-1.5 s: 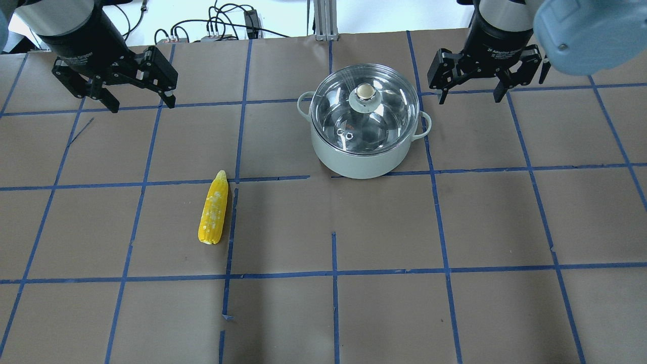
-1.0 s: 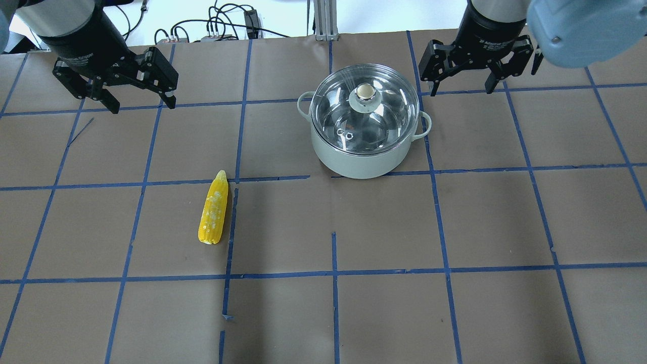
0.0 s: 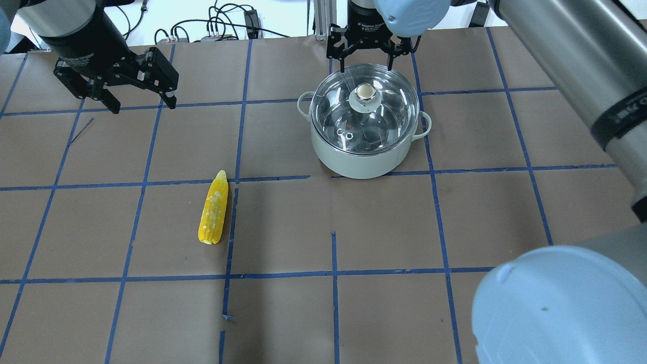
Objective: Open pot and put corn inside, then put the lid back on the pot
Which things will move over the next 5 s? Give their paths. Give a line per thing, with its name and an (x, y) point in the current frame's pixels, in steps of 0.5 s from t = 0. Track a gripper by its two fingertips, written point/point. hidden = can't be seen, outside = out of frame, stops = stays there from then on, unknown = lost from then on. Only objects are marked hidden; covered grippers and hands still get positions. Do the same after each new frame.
glass pot lid: (365, 109) (365, 109) (365, 109) (365, 109) (365, 109) (365, 109) (366, 106) (373, 99) (406, 89) (457, 82) (475, 96)
robot's left gripper: (123, 110)/(174, 106) (123, 110)/(174, 105) (123, 110)/(174, 106) (123, 110)/(174, 106) (123, 110)/(174, 106) (123, 110)/(174, 106) (123, 110)/(174, 106) (123, 111)/(174, 106) (139, 141)/(186, 139) (172, 184)/(212, 183) (190, 203)/(226, 203)
robot's right gripper: (345, 70)/(388, 69) (343, 79)/(383, 78) (345, 83)/(385, 81) (346, 87)/(385, 86) (346, 90)/(384, 89) (352, 93)/(377, 92) (355, 89)/(376, 88) (361, 80)/(383, 80) (393, 66)/(418, 66) (450, 54)/(477, 55) (463, 66)/(492, 67)

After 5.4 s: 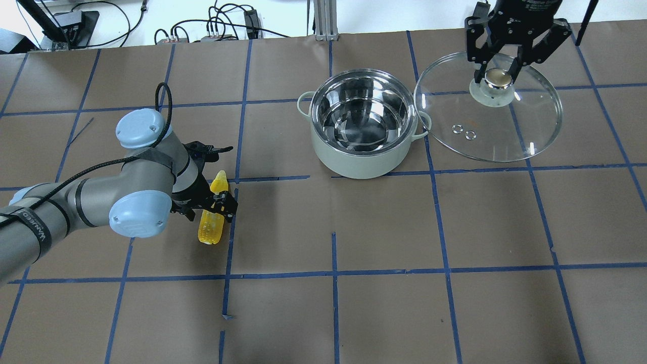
yellow corn cob: (213, 208) (211, 202) (210, 196) (218, 182) (257, 146) (306, 115) (352, 104) (358, 111) (352, 116) stops
robot's left gripper: (195, 214)/(230, 216) (199, 211)/(230, 212) (207, 209)/(222, 210) (204, 185)/(219, 185) (236, 139)/(254, 138) (301, 109)/(313, 106) (347, 98)/(358, 95) (350, 107)/(360, 104) (340, 112)/(356, 109) (329, 102)/(366, 94) (283, 79)/(323, 74)

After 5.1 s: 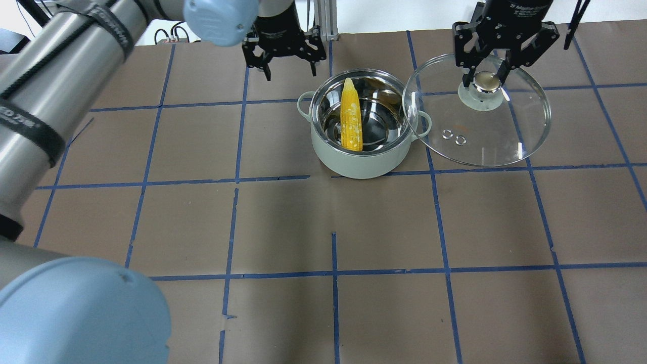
glass pot lid: (477, 109) (423, 104) (378, 97) (371, 101) (364, 104) stops
robot's left gripper: (268, 76)/(309, 72) (179, 84)/(225, 85) (156, 97)/(206, 99) (156, 100)/(206, 101) stops
robot's right gripper: (465, 84)/(494, 85) (413, 80)/(439, 79) (366, 77)/(389, 75) (356, 82)/(377, 80) (353, 87)/(374, 84) stops

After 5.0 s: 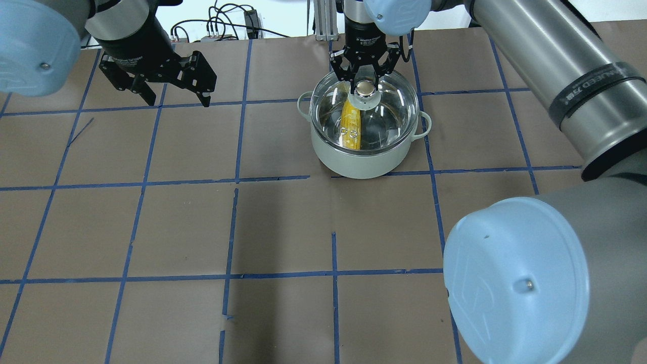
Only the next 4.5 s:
robot's right gripper: (354, 92)/(374, 89) (354, 92)/(375, 89) (355, 93)/(375, 90) (355, 93)/(375, 90) (355, 93)/(376, 90) (352, 88)/(382, 84) (356, 65)/(399, 60) (412, 44)/(462, 40) (449, 81)/(502, 78) (449, 92)/(502, 91)

